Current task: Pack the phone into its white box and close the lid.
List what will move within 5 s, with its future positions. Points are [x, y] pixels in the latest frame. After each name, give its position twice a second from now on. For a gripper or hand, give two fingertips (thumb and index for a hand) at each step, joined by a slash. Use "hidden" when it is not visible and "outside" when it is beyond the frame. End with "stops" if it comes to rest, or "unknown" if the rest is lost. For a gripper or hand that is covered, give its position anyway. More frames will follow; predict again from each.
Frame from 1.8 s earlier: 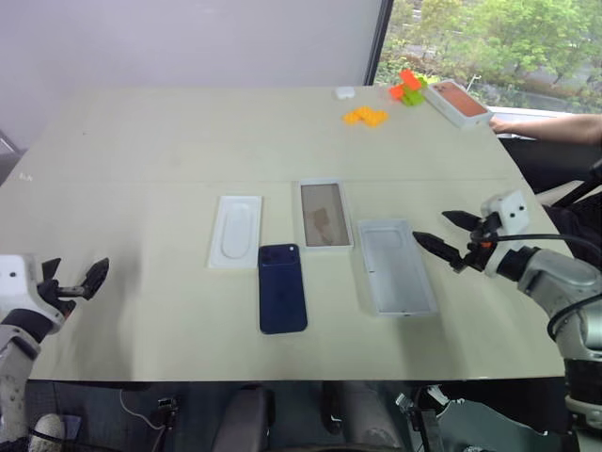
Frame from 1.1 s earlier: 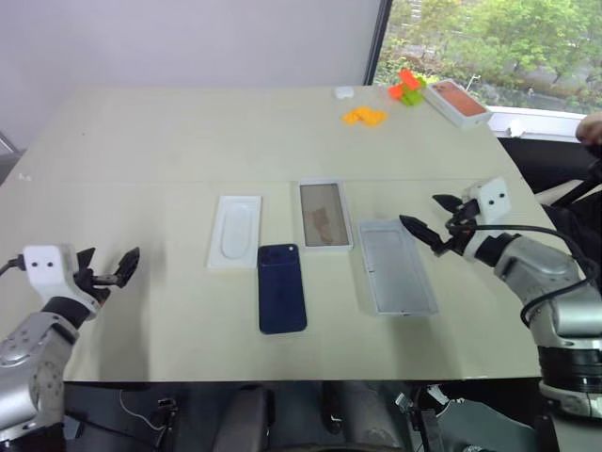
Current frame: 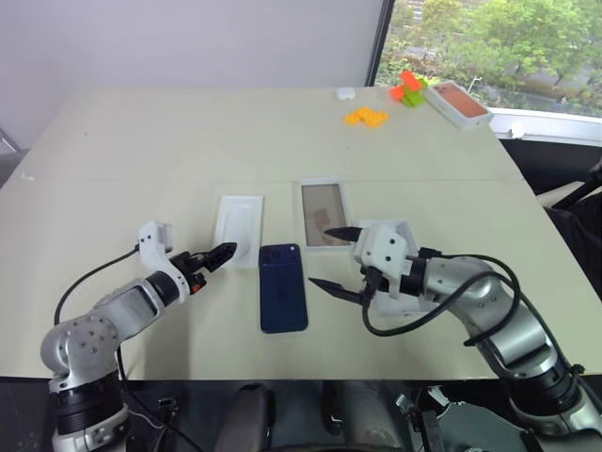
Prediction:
white moulded insert tray: [235, 232] [235, 226] [239, 206] [284, 192] [325, 198] [330, 201] [332, 203] [331, 205] [328, 208] [326, 211] [325, 212]
left gripper: [227, 249]/[237, 244] [221, 249]/[226, 245] [221, 234]/[224, 230] [267, 219]/[269, 214] [309, 220]/[311, 216] [316, 222]/[320, 218] [321, 224]/[325, 220] [314, 224]/[320, 222] [281, 221]/[294, 224] [248, 217]/[268, 226] [235, 224]/[257, 238]
right gripper: [308, 279]/[324, 232] [308, 280]/[323, 233] [307, 278]/[322, 231] [314, 266]/[330, 221] [322, 257]/[339, 213] [323, 256]/[340, 212] [323, 256]/[340, 211] [324, 252]/[341, 210] [328, 243]/[348, 204] [333, 234]/[355, 198] [333, 225]/[354, 198]

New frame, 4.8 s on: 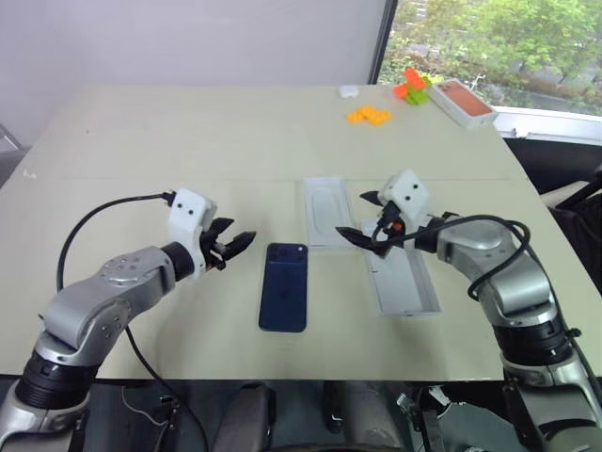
left gripper: [234, 220]/[257, 233] [237, 230]/[258, 246] [240, 241]/[259, 259] [238, 247]/[255, 268] [217, 243]/[236, 261] [212, 252]/[232, 269] [205, 270]/[230, 278] [239, 280]/[256, 277] [254, 289]/[271, 284] [253, 289]/[271, 283] [259, 289]/[277, 283]
right gripper: [335, 227]/[359, 196] [330, 223]/[347, 202] [325, 219]/[334, 207] [324, 222]/[326, 218] [331, 252]/[333, 243] [325, 274]/[328, 253] [319, 269]/[321, 267] [314, 281]/[316, 279] [293, 285]/[295, 283] [293, 284]/[295, 283] [297, 280]/[299, 278]
person's hand: outside outside outside outside outside [591, 143]/[584, 139] [550, 117]/[540, 121] [493, 129]/[497, 137] [491, 130]/[493, 137] [497, 137]/[496, 142] [499, 143]/[499, 147]

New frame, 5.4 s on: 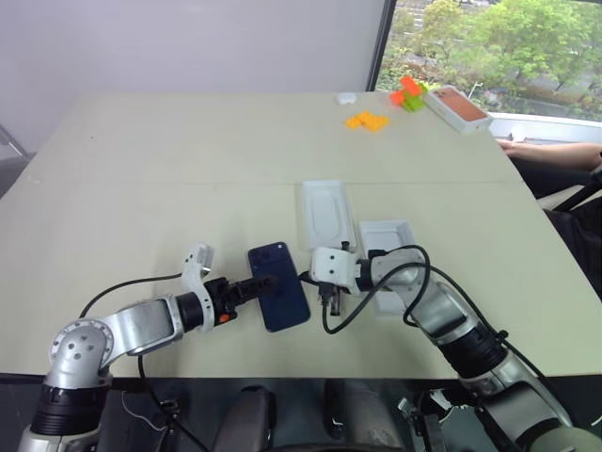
dark blue phone: [278, 286] [281, 284] [283, 283] [268, 287] [258, 294] [255, 296] [260, 295] [262, 288] [256, 277] [250, 266] [245, 271]
left gripper: [259, 287]/[277, 281] [262, 282]/[281, 275] [262, 282]/[281, 274] [259, 283]/[278, 276] [263, 292]/[284, 284] [248, 295]/[266, 286] [248, 297]/[253, 294] [251, 291]/[255, 287] [245, 282]/[248, 278] [238, 273]/[242, 268] [236, 276]/[240, 272]
right gripper: [297, 278]/[299, 276] [300, 276]/[302, 274] [302, 277]/[304, 275] [289, 285]/[291, 283] [277, 289]/[279, 286] [284, 291]/[286, 289] [295, 287]/[297, 285] [315, 274]/[317, 270] [319, 265]/[322, 252] [324, 255]/[326, 234] [328, 253]/[330, 245]
person's hand: [499, 142]/[499, 147] [520, 131]/[518, 123] [589, 126]/[582, 117] outside outside outside outside [598, 159]/[594, 152] stops

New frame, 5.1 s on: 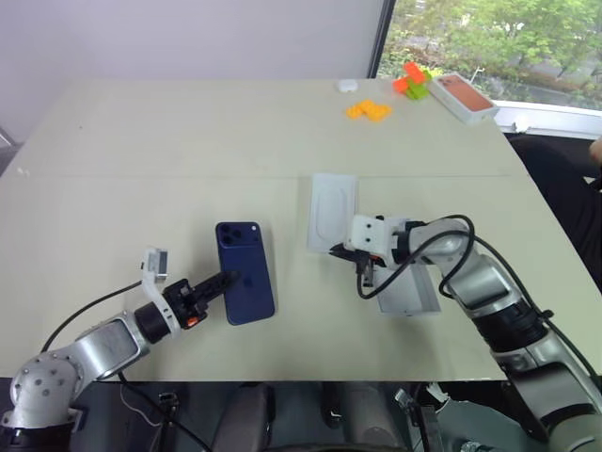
white moulded insert tray: [332, 212] [332, 253] [330, 266] [335, 266] stops
dark blue phone: [245, 273] [236, 260] [248, 253] [293, 236] [321, 251] [332, 263] stops
white box base: [332, 214] [332, 256] [330, 268] [335, 268] stops
left gripper: [236, 278]/[240, 273] [227, 266]/[230, 261] [237, 259]/[240, 254] [282, 242]/[286, 238] [312, 254]/[316, 250] [321, 263]/[325, 260] [324, 266]/[327, 262] [324, 266]/[327, 262] [324, 263]/[327, 259] [323, 262]/[327, 257] [316, 258]/[324, 252]
right gripper: [328, 253]/[330, 249] [335, 300]/[337, 295] [333, 313]/[334, 302] [342, 297]/[343, 268] [360, 294]/[363, 268] [367, 293]/[372, 267] stops

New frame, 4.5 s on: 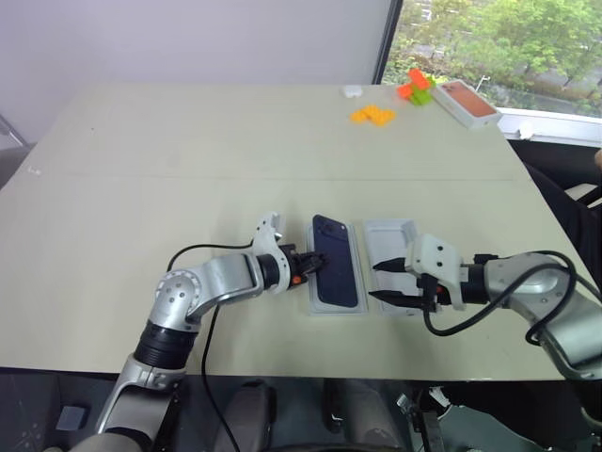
white box lid with blue phone picture: [396, 266] [396, 266] [396, 266] [396, 266] [396, 266] [396, 266] [396, 266] [396, 266] [398, 266] [394, 251] [357, 181]
left gripper: [323, 262]/[327, 257] [316, 258]/[324, 252] [310, 255]/[321, 248] [290, 252]/[298, 248] [268, 249]/[271, 247] [265, 259]/[268, 259] [275, 265]/[277, 265] [285, 268]/[288, 269] [290, 271]/[293, 271] [288, 268]/[291, 269] [262, 248]/[265, 249]
right gripper: [368, 293]/[372, 267] [366, 293]/[371, 267] [365, 293]/[370, 267] [361, 284]/[364, 265] [353, 269]/[355, 263] [363, 262]/[367, 254] [367, 254]/[375, 250] [364, 262]/[374, 263] [363, 270]/[371, 271] [360, 257]/[363, 258] [334, 190]/[337, 193]

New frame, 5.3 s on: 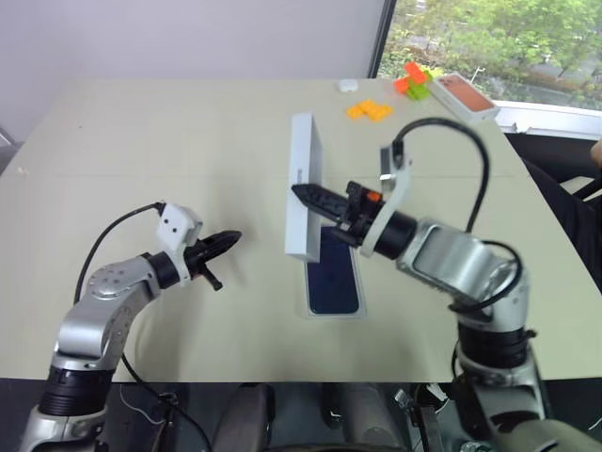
white box lid with blue phone picture: [305, 188] [277, 248] [283, 264] [321, 275] [319, 274] [318, 273] [325, 266] [326, 263] [328, 264] [332, 266] [337, 267]
left gripper: [239, 234]/[242, 234] [241, 238]/[244, 239] [265, 251]/[268, 252] [309, 252]/[311, 254] [294, 267]/[297, 269] [280, 282]/[283, 284] [290, 267]/[292, 269] [293, 255]/[296, 257] [299, 247]/[302, 249] [307, 238]/[310, 240] [316, 228]/[319, 230]
right gripper: [292, 187]/[294, 191] [266, 242]/[269, 246] [297, 238]/[305, 248] [346, 234]/[351, 237] [350, 246]/[353, 246] [353, 257]/[355, 255] [353, 259]/[355, 256] [353, 258]/[355, 255] [351, 266]/[353, 263] [347, 281]/[349, 277] [342, 295]/[344, 291]

